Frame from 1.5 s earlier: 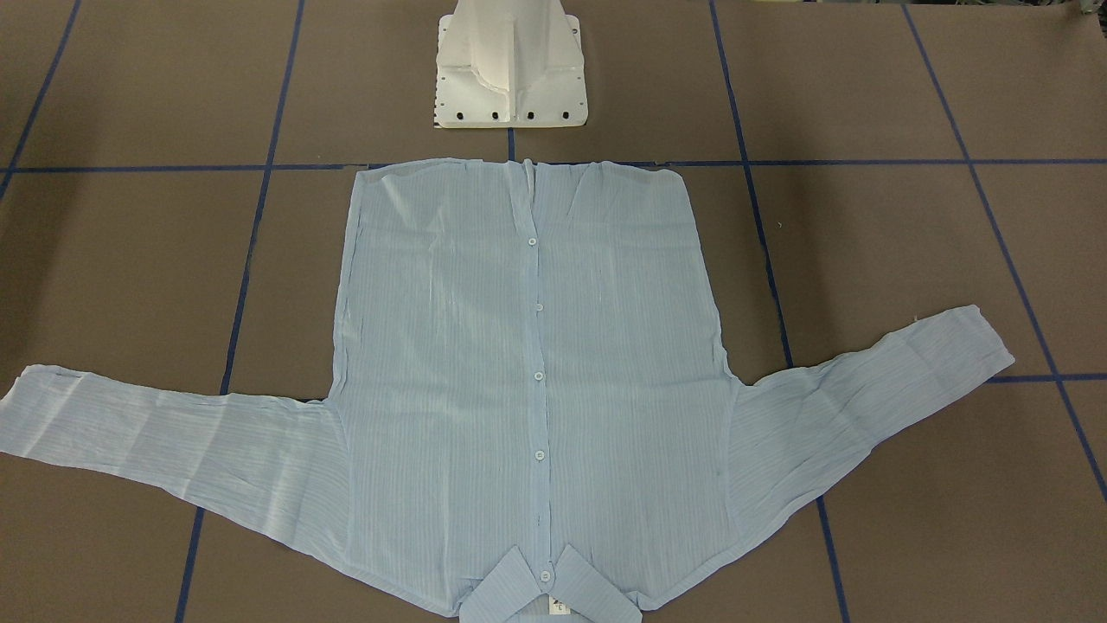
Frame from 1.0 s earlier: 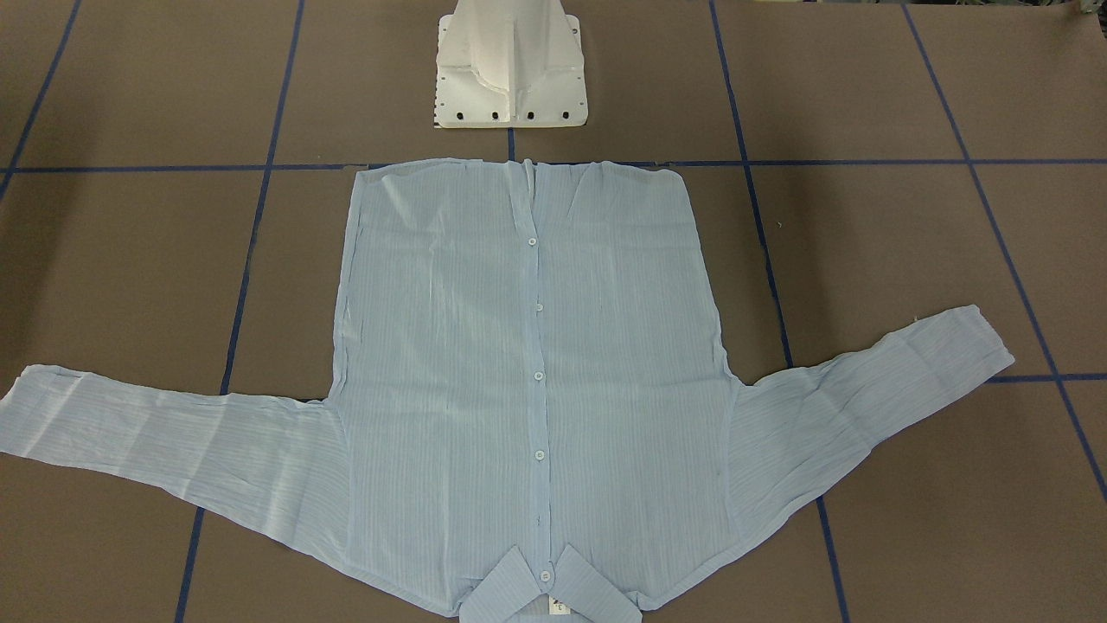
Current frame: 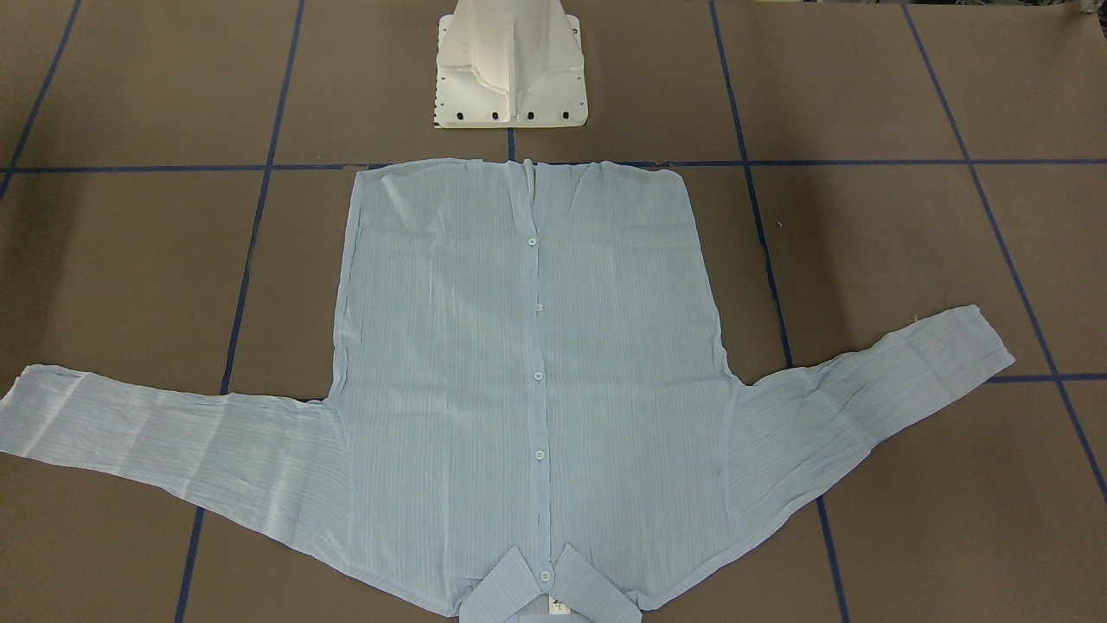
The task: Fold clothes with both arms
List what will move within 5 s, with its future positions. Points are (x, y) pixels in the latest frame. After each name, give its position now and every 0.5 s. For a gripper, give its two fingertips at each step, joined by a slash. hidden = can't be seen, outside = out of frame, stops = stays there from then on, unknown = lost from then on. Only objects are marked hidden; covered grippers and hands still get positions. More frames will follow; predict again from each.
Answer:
light blue button-up shirt: (515, 396) (515, 396) (515, 396) (515, 396) (515, 396) (517, 396) (520, 396) (536, 395) (560, 393) (568, 391) (576, 390)
robot's right gripper: outside outside (35, 373)/outside (46, 376)/outside (44, 383)/(9, 391) (41, 386)/(22, 390) (48, 388)/(47, 388) (135, 398)/(134, 398) (314, 375)/(313, 375) (494, 358)/(492, 358) (586, 371)/(584, 371)

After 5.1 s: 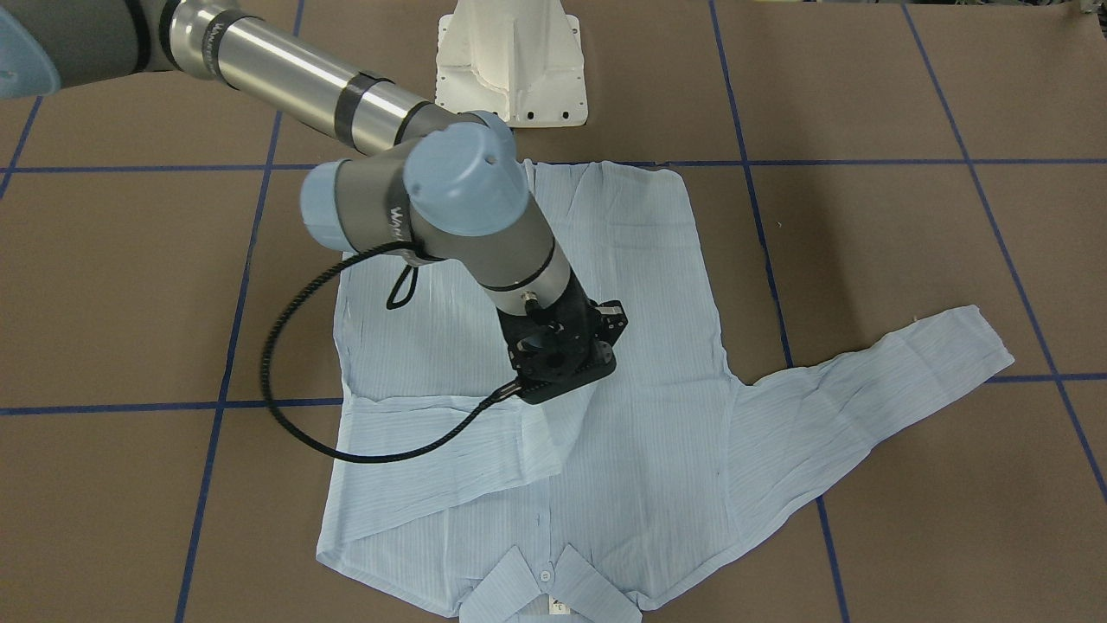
robot's left gripper: outside outside outside outside/(1066, 347) (1040, 327)/(990, 331) (1018, 332)/(973, 337) (1021, 340)/(983, 345) (1019, 342)/(983, 346) (1007, 344)/(981, 347) (992, 348)/(985, 349) (976, 349)/(975, 349)
robot's right gripper: (599, 375)/(598, 376) (670, 344)/(632, 362) (672, 329)/(610, 353) (586, 343)/(517, 362) (444, 350)/(369, 373) (399, 348)/(323, 371) (393, 347)/(317, 370) (389, 347)/(314, 370) (387, 347)/(311, 369) stops

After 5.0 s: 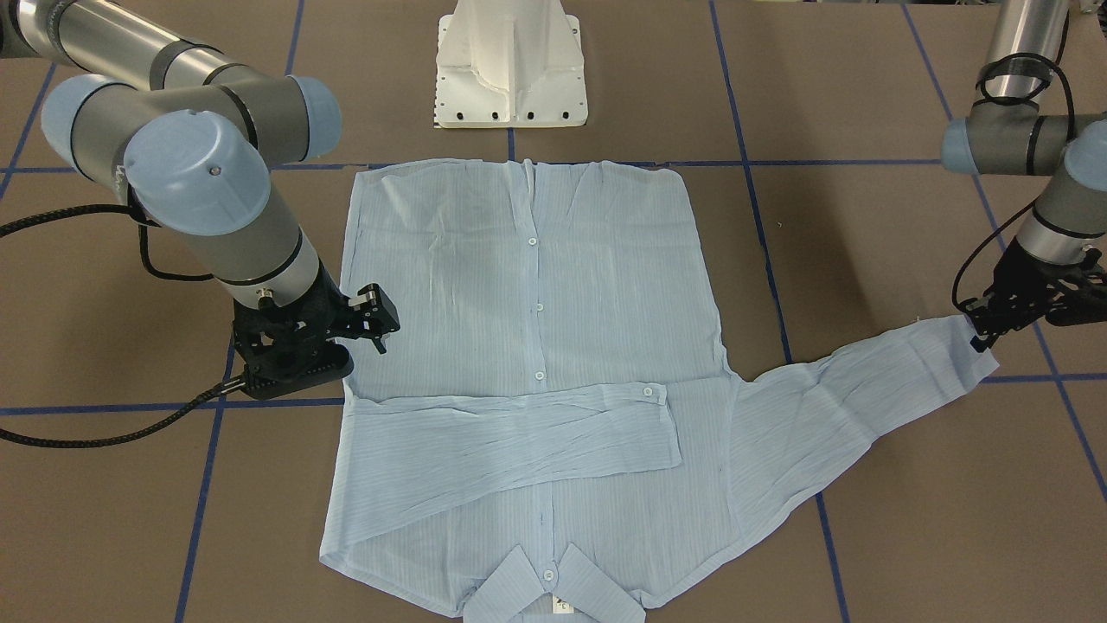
light blue button-up shirt: (578, 389) (569, 389) (561, 389) (550, 389) (540, 388) stops
robot's left gripper: (977, 349)/(976, 349) (935, 339)/(935, 339) (850, 337)/(849, 337) (714, 369)/(713, 369) (645, 367)/(644, 368) (582, 372)/(581, 372) (508, 396)/(507, 396) (462, 395)/(460, 395) (466, 380)/(407, 388) (526, 357)/(462, 366) (622, 290)/(559, 293)
robot's right gripper: (379, 347)/(303, 369) (344, 344)/(268, 364) (273, 352)/(195, 374) (214, 355)/(134, 379) (205, 356)/(125, 379) (203, 356)/(123, 379) (198, 356)/(119, 378) (184, 355)/(105, 377) (183, 356)/(104, 378) (231, 345)/(160, 363) (313, 282)/(252, 293)

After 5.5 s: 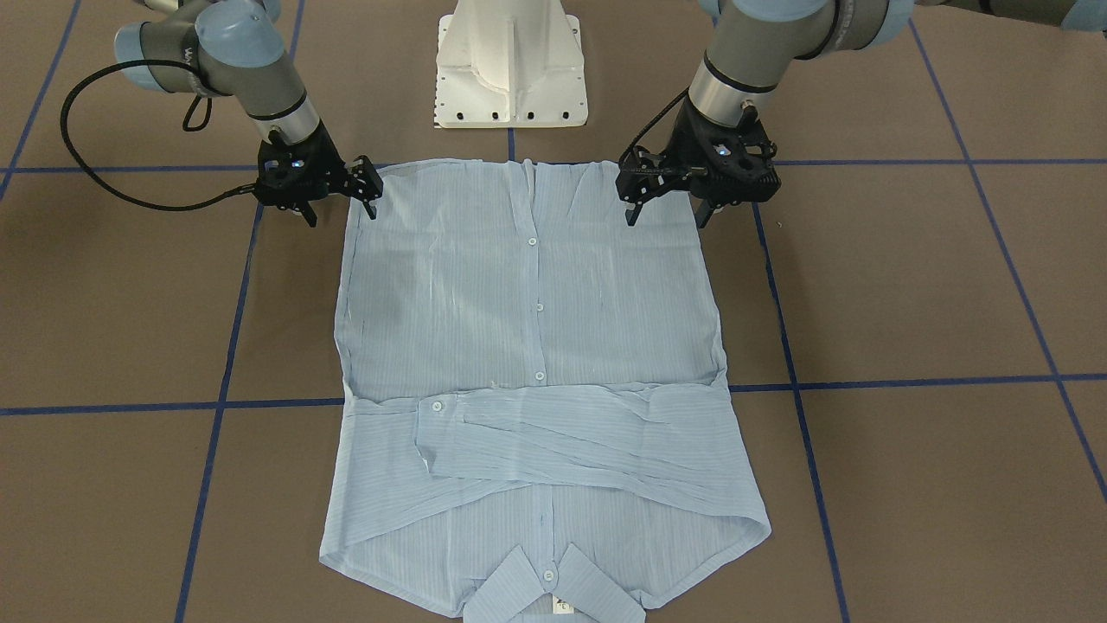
robot's left gripper: (693, 227)/(630, 224) (699, 215)/(635, 210) (696, 214)/(632, 208) (696, 215)/(632, 209) (697, 215)/(632, 210) (697, 217)/(633, 212) (697, 219)/(637, 215) (726, 217)/(670, 217) (725, 195)/(681, 199) (702, 192)/(663, 197) (696, 192)/(660, 196)
robot's right gripper: (372, 217)/(317, 225) (372, 193)/(318, 198) (381, 179)/(328, 183) (385, 178)/(340, 181) (374, 180)/(347, 181) (366, 178)/(356, 179) (365, 176)/(365, 176) stops

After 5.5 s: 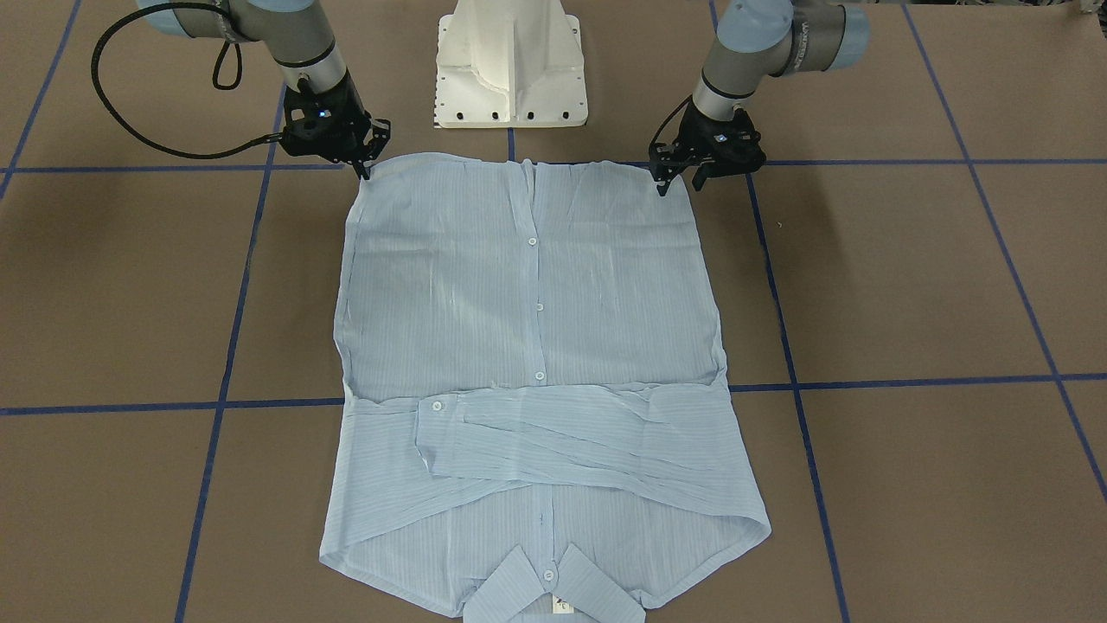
robot's left gripper: (693, 190)/(660, 194) (690, 187)/(660, 191) (687, 185)/(659, 189) (680, 184)/(659, 187) (664, 182)/(664, 182) (667, 164)/(667, 164) (675, 166)/(675, 166) (684, 173)/(683, 173) (689, 173)/(689, 173) stops
robot's right gripper: (367, 176)/(366, 176) (366, 177)/(366, 177) (365, 178)/(364, 178) (363, 179)/(363, 179) (362, 181)/(362, 181) (358, 183)/(357, 183) (354, 186)/(353, 186) (348, 186)/(348, 186) (337, 191)/(336, 191) (322, 195)/(321, 195) (314, 197)/(313, 197)

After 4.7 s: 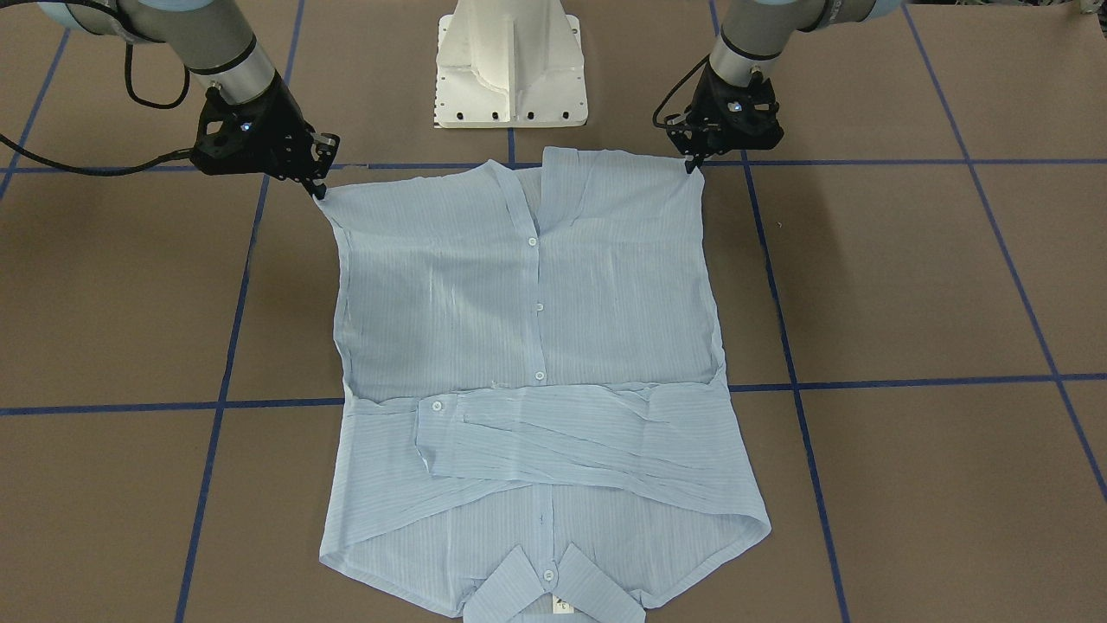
light blue button-up shirt: (538, 384) (538, 394) (538, 408) (540, 431) (541, 445) (541, 459) stops
robot's left gripper: (690, 171)/(690, 171) (697, 175)/(697, 175) (701, 198)/(700, 198) (720, 259)/(719, 259) (737, 341)/(736, 341) (746, 410)/(745, 411) (742, 441)/(742, 441) (740, 454)/(739, 454) (754, 450)/(722, 457) (771, 432)/(708, 445) (773, 423)/(710, 438)
robot's right gripper: (318, 196)/(317, 196) (311, 200)/(310, 200) (320, 223)/(319, 223) (306, 283)/(305, 283) (299, 362)/(298, 362) (313, 419)/(312, 419) (323, 465)/(323, 465) (336, 479)/(335, 478) (357, 477)/(314, 472) (367, 398)/(304, 399) (368, 355)/(310, 358)

